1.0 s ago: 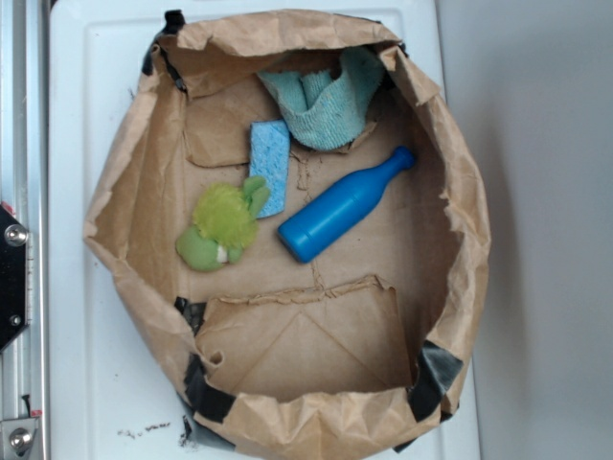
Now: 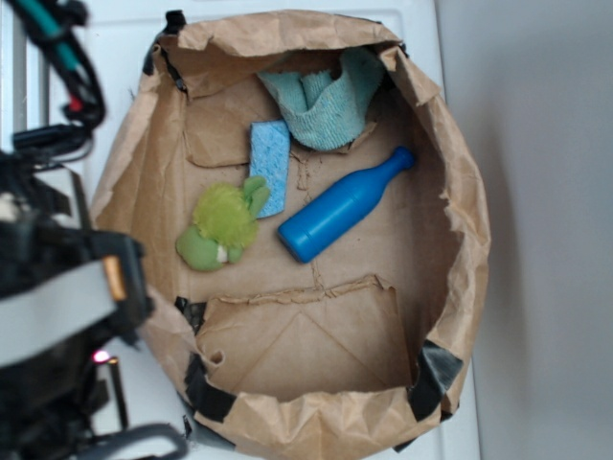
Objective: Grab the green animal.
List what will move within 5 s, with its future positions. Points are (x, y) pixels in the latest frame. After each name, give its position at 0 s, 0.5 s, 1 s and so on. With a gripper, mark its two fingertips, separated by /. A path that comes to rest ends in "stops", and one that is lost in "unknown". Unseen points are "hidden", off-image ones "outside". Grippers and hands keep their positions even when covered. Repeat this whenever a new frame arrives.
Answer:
robot's right gripper: (132, 249)/(156, 394) (248, 239)/(276, 359) (283, 181)/(310, 283) (272, 175)/(294, 270) (255, 216)/(281, 301) (247, 220)/(266, 301) (259, 245)/(270, 295) (274, 272)/(280, 298) (277, 256)/(286, 293) (285, 196)/(314, 280) (278, 186)/(308, 268)

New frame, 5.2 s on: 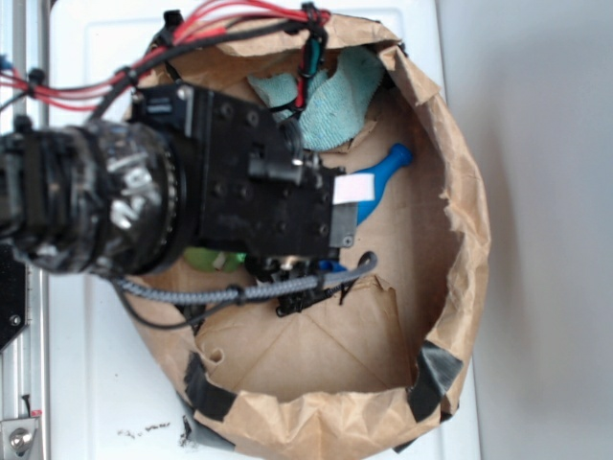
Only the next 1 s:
robot's right gripper: (278, 194)/(303, 275) (286, 211)/(299, 271) (288, 218)/(299, 260)

